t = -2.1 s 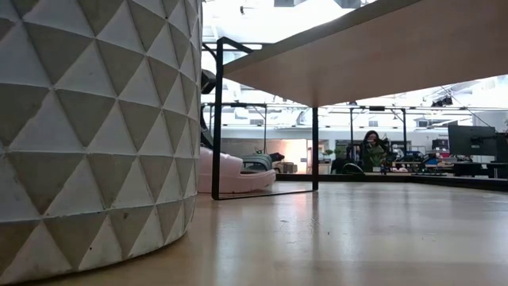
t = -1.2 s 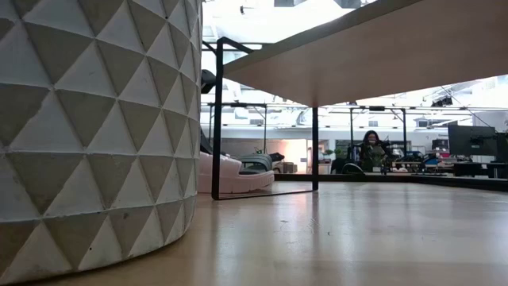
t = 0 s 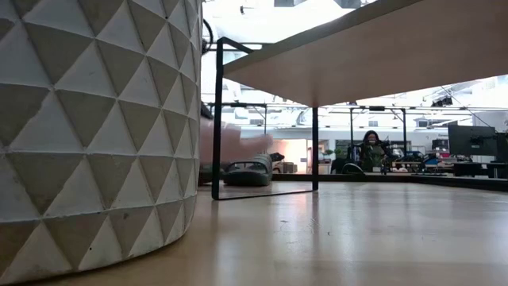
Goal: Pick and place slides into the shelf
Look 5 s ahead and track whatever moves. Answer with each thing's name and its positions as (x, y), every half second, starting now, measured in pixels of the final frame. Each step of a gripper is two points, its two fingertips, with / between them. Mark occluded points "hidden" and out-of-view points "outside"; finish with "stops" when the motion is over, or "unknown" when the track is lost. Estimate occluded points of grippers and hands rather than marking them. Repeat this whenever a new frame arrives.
pink slide sandal: (225, 143) (220, 102) (223, 51) (232, 25) (240, 11) (253, 9) (260, 9) (260, 5) (274, 10) (284, 10) (285, 10)
left gripper: (217, 126)/(211, 130) (210, 87)/(204, 92) (214, 33)/(208, 37) (218, 11)/(211, 16) (225, 2)/(218, 6) outside outside outside outside outside outside
right gripper: outside outside outside outside outside outside outside (310, 5)/(319, 0) (302, 7)/(309, 0) (300, 11)/(306, 0) (300, 11)/(304, 2)

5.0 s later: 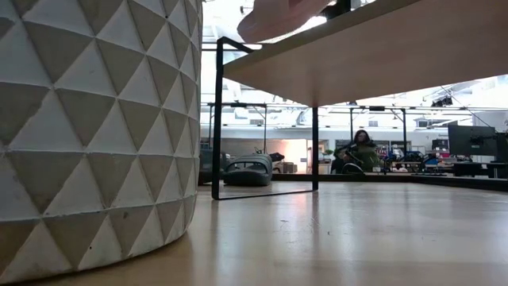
pink slide sandal: (285, 10) (286, 8) (288, 9) (309, 16) (341, 15) (363, 12) (365, 12) (366, 12) (366, 12) (366, 12) hidden
left gripper: outside outside outside (283, 7)/(275, 11) (278, 4)/(270, 9) (271, 1)/(265, 6) outside outside outside outside outside

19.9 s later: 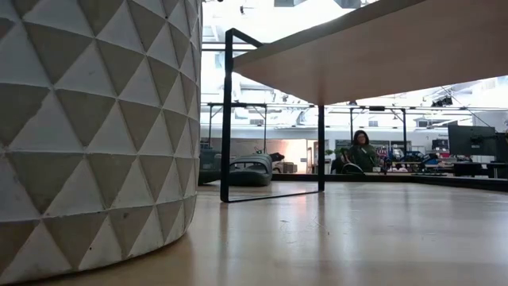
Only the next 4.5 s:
left gripper: outside outside outside (241, 2)/(239, 6) (240, 8)/(237, 12) (237, 10)/(233, 15) (215, 33)/(212, 36) outside outside outside

